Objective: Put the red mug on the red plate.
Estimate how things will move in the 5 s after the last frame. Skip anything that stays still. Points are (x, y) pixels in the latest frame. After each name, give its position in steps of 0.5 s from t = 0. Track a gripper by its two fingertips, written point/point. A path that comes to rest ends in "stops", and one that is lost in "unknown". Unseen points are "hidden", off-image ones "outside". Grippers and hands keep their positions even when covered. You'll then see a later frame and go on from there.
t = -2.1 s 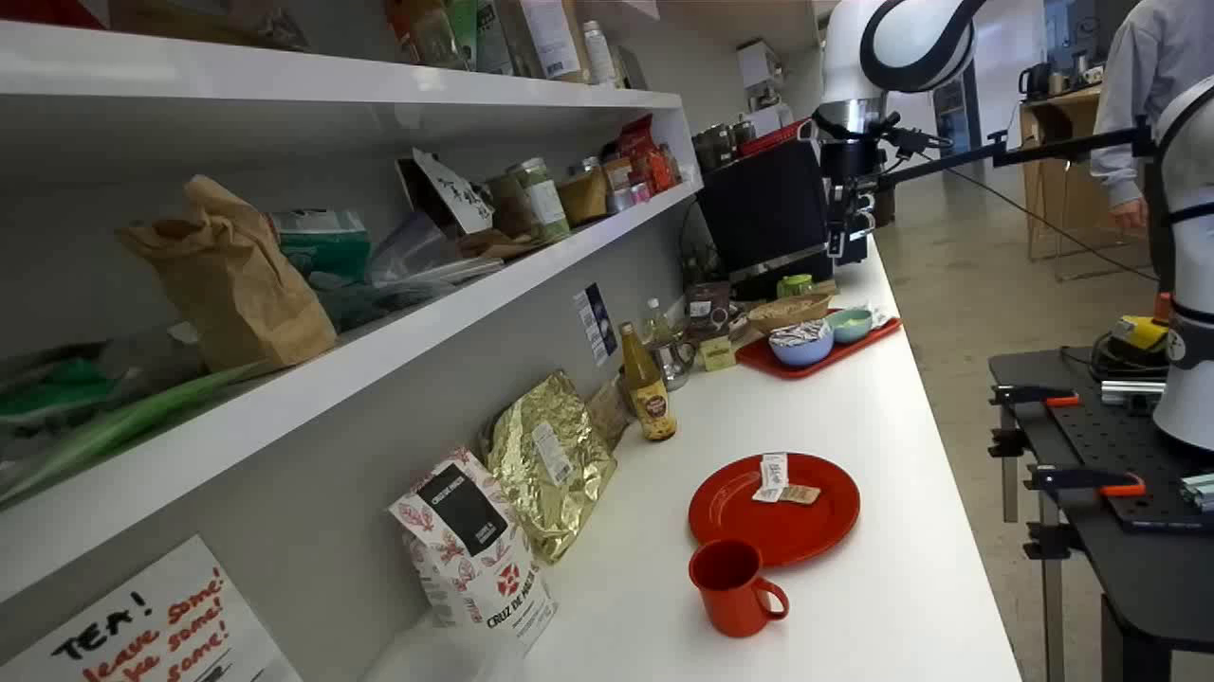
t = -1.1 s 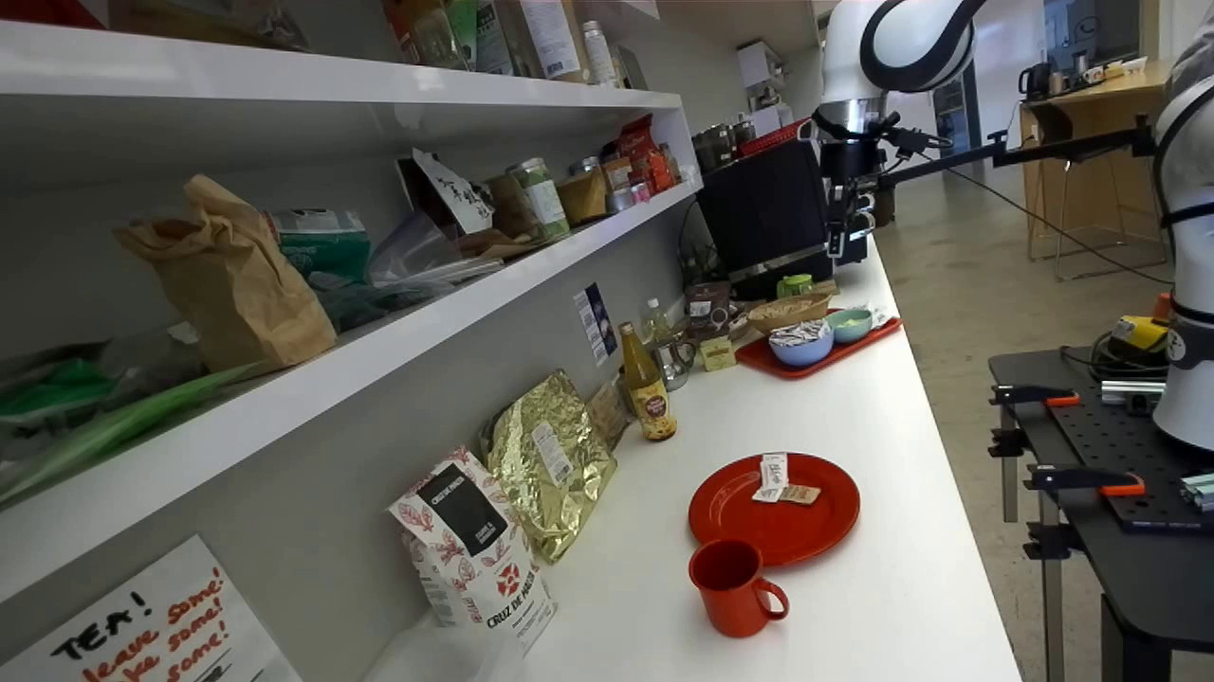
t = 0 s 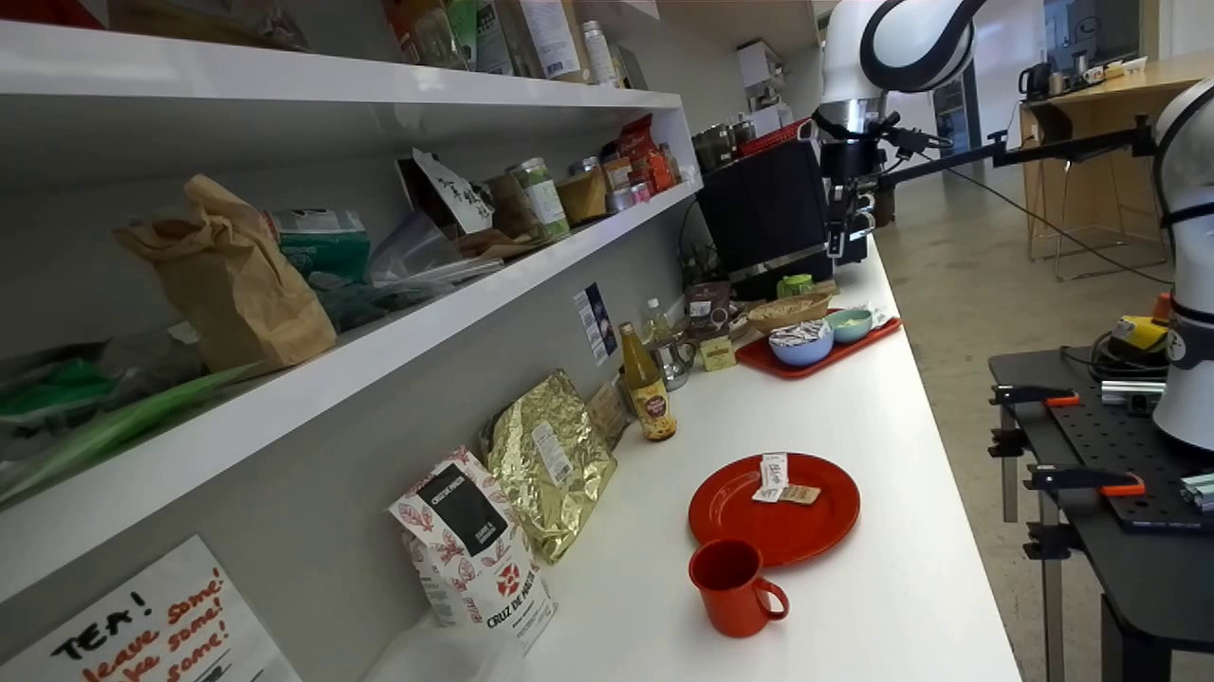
gripper: (841, 246)/(834, 257) (841, 246)/(834, 257) (795, 223)/(794, 233) (698, 229)/(706, 241) (676, 323)/(681, 343) (699, 392)/(715, 424) (696, 423)/(715, 461) (662, 421)/(669, 457) (701, 470)/(715, 510) (707, 490)/(727, 533) (713, 508)/(734, 553)

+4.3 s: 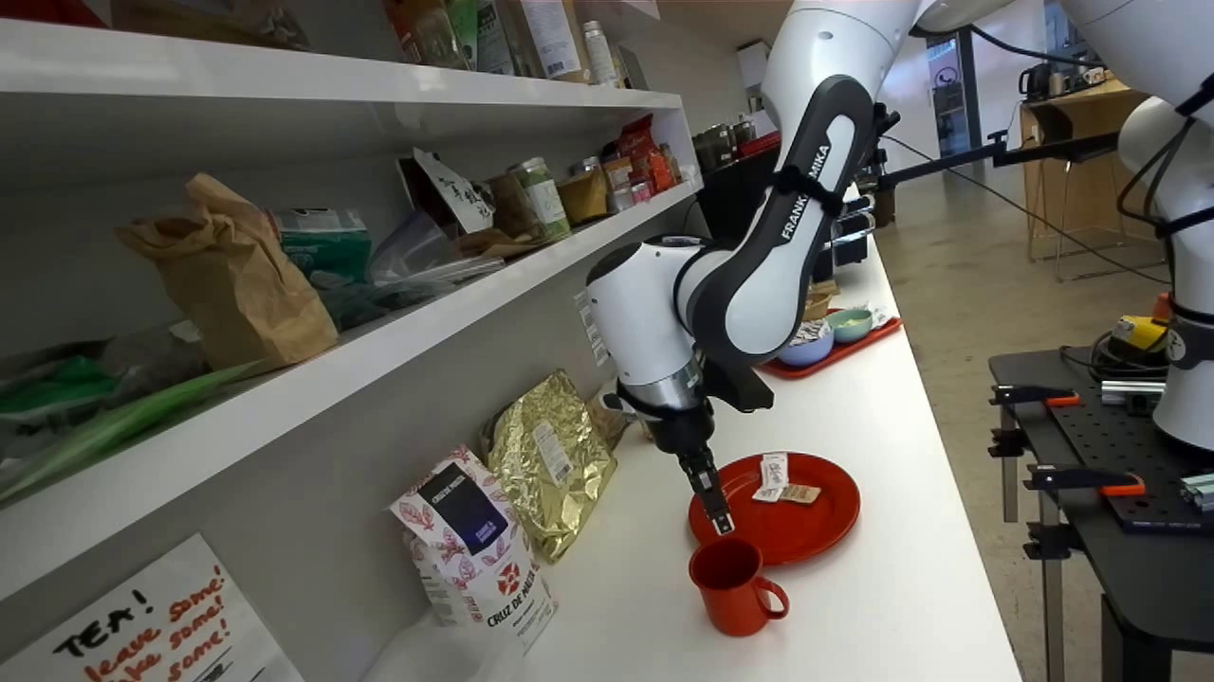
red mug: (734, 587) (734, 587) (734, 587) (734, 587) (733, 582) (728, 571) (716, 538) (700, 488) (683, 438) (700, 433) (730, 445)
gripper: (705, 484)/(724, 527) (714, 502)/(735, 547) (699, 512)/(714, 558) (705, 522)/(719, 568) (721, 541)/(729, 565) (722, 544)/(723, 547) (706, 530)/(707, 533) (666, 483)/(666, 485) (668, 417)/(668, 419) (724, 411)/(724, 413) (749, 431)/(749, 433)

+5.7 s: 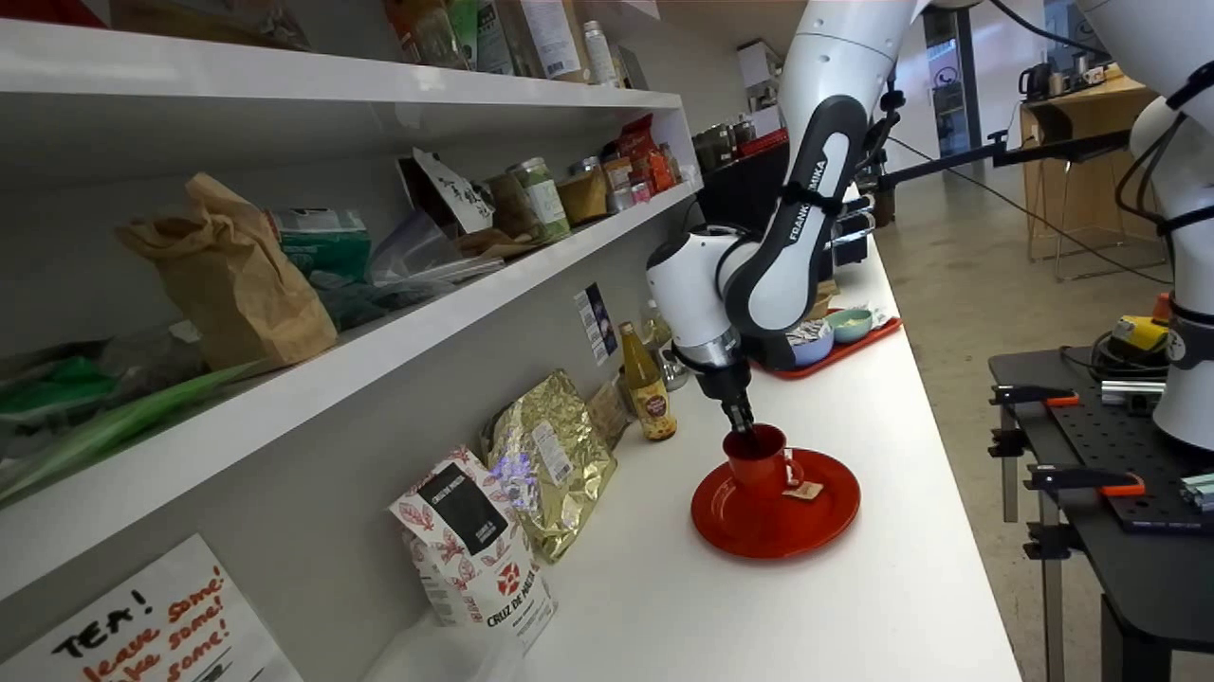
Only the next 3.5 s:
red mug: (759, 462) (763, 475) (766, 492) (766, 501) stops
gripper: (754, 445)/(754, 447) (756, 458)/(757, 460) (760, 473)/(761, 475) (762, 483)/(762, 485) (761, 484)/(762, 489) (759, 481)/(763, 494) (736, 438)/(742, 467) (732, 370)/(732, 399)

